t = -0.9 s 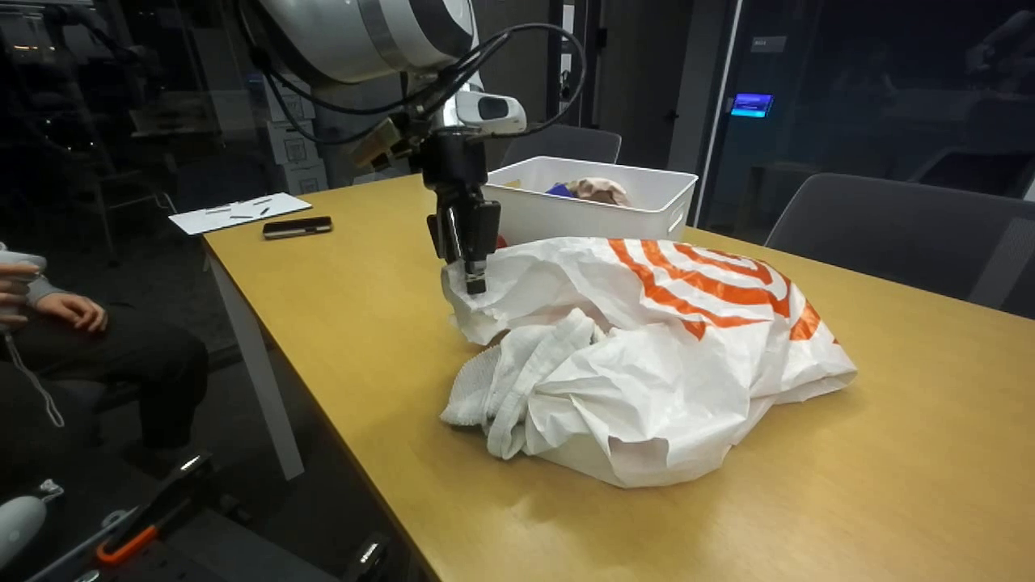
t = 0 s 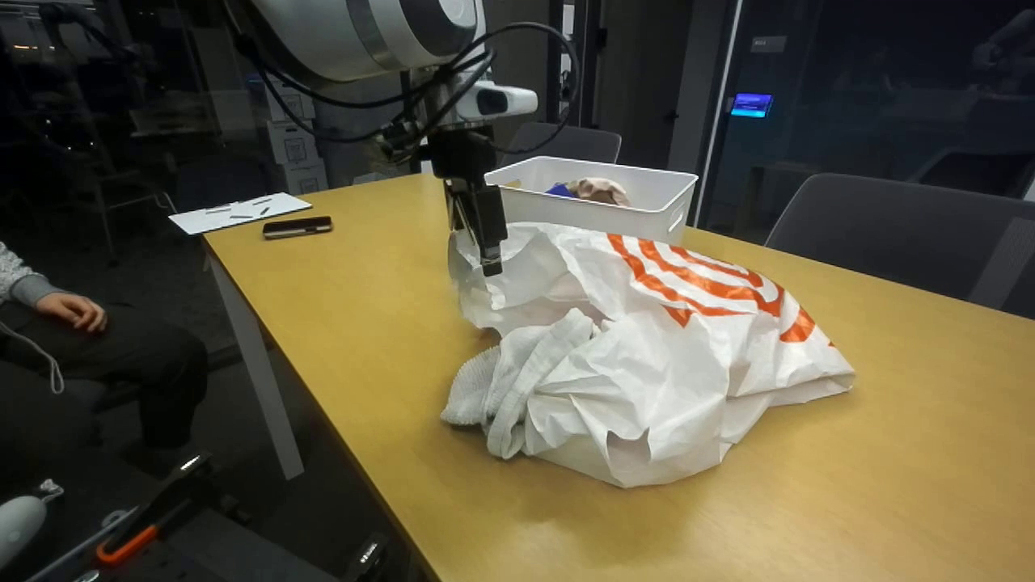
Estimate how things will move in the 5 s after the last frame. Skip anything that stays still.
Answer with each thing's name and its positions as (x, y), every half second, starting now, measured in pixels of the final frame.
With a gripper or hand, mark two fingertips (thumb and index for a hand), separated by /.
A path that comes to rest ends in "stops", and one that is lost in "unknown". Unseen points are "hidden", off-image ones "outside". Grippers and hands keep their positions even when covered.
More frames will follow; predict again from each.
white plastic bag with orange logo: (649, 344) (647, 356) (647, 356) (647, 356) (647, 356) (648, 356) (651, 354) (670, 353) (698, 360) (728, 367) (737, 367)
light grey towel: (517, 382) (517, 382) (517, 382) (519, 382) (521, 378) (526, 369) (538, 358) (555, 348) (577, 348) (595, 349) (598, 349)
white handheld controller: hidden hidden hidden hidden (19, 358) (44, 348) (84, 344) (115, 363) (103, 366) (95, 355) (47, 336)
hand on the left: outside outside outside outside (12, 339)/(42, 356) (35, 334)/(75, 346) (76, 331)/(118, 344) (107, 354)/(147, 367) (92, 348)/(128, 353) (83, 340)/(118, 342) (35, 323)/(76, 339)
gripper: (494, 273)/(472, 257) (488, 246)/(465, 218) (483, 314)/(467, 278) (513, 359)/(490, 328) (551, 373)/(529, 352) (554, 359)/(548, 354) (561, 326)/(560, 325) (562, 328)/(560, 327) (608, 344)/(607, 344) (625, 341)/(624, 340) (633, 331)/(619, 326)

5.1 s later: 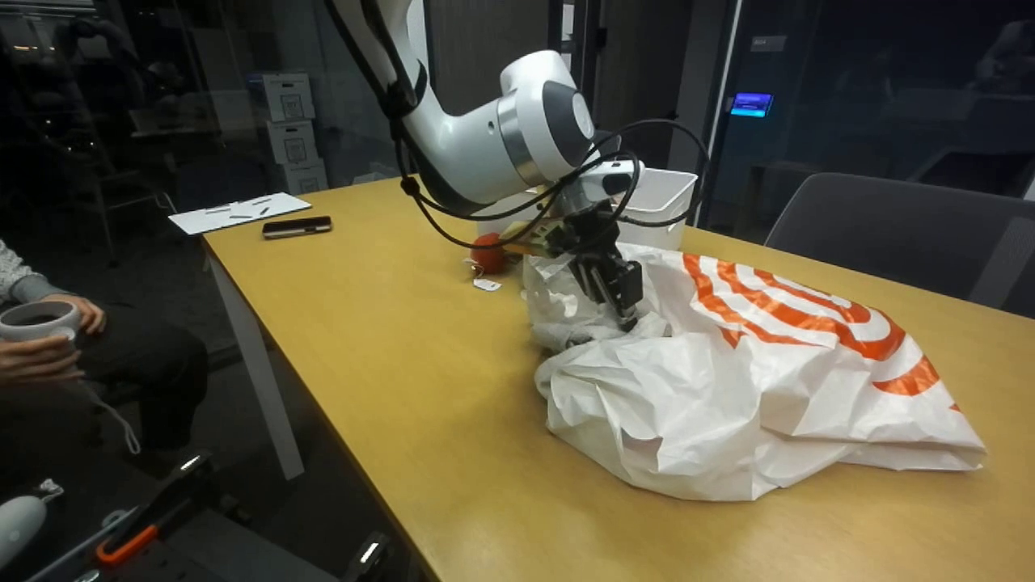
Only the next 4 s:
white plastic bag with orange logo: (737, 367) (703, 356) (643, 339) (611, 334) (606, 333) (569, 342) (566, 350) (563, 358) (561, 364)
light grey towel: (598, 349) (577, 351) (532, 356) (493, 362) (490, 363) (467, 385) (465, 389) stops
gripper: (632, 330)/(615, 324) (567, 317)/(538, 299) (489, 264)/(471, 258) (472, 242)/(480, 262) (451, 224)/(478, 248) (351, 149)/(432, 235) (376, 183)/(440, 253) (348, 153)/(400, 192) (398, 176)/(413, 179)

